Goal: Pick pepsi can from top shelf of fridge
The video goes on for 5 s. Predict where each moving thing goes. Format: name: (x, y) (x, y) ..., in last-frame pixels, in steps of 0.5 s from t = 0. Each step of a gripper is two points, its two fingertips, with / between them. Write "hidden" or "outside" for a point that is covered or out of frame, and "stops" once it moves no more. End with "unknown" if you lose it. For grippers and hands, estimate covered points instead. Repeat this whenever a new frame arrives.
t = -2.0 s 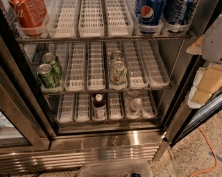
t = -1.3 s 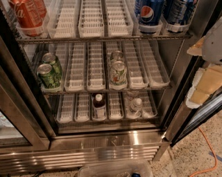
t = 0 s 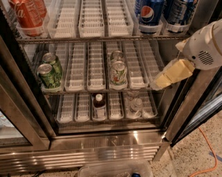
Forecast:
robot gripper with yellow fingers: (153, 87)/(176, 46) (151, 85)/(177, 46) (145, 82)/(176, 49) (131, 73)/(170, 48) (125, 63)/(166, 41) (123, 53)/(167, 35) (123, 45)/(169, 29) (122, 45)/(167, 29) (121, 42)/(167, 29) (125, 35)/(170, 26) (137, 21)/(182, 16)

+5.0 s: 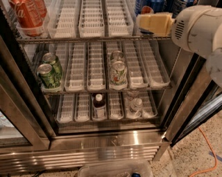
robot gripper with yellow fingers: (137, 21)/(182, 16) (135, 20)/(180, 15) (128, 16)/(174, 12) (123, 18)/(171, 15) (118, 19)/(167, 17) (114, 23)/(163, 21) (111, 28)/(160, 25) (112, 25)/(161, 23) (115, 18)/(165, 16) (117, 14)/(168, 12) (117, 15)/(166, 13)

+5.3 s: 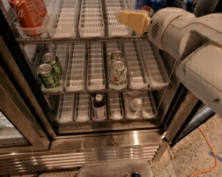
robot gripper with yellow fingers: (117, 16)/(166, 13) (112, 26)/(164, 21) (108, 30)/(165, 22) (107, 29)/(165, 22) (106, 29)/(165, 21) (110, 29)/(166, 20) (111, 25)/(169, 15) (112, 25)/(169, 15) (113, 22)/(169, 15) (116, 19)/(172, 12) (121, 17)/(174, 10)

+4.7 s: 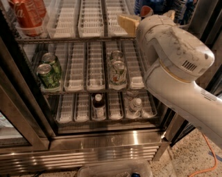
blue Pepsi can: (151, 14) (151, 14) (151, 14) (151, 14) (150, 14) (149, 14) (149, 14) (150, 11) (151, 8) (151, 6) (151, 4)
robot gripper with yellow fingers: (118, 18)/(173, 11) (123, 17)/(173, 10) (128, 16)/(171, 10) (134, 14)/(166, 10) (134, 14)/(165, 10) (135, 13)/(163, 9) (136, 13)/(163, 9) (136, 9)/(164, 6) (137, 6)/(166, 3) (137, 3)/(166, 1) (136, 1)/(167, 0)

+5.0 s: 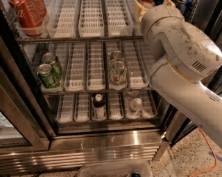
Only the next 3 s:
blue Pepsi can: (151, 4) (154, 4) (150, 6) (143, 8) (136, 10) (125, 20) (117, 28)
robot gripper with yellow fingers: (136, 1)/(167, 0) (138, 1)/(169, 1) (134, 2)/(165, 3) (127, 4)/(158, 5) (120, 5)/(152, 8) (109, 18)/(141, 19) (101, 29)/(134, 28)

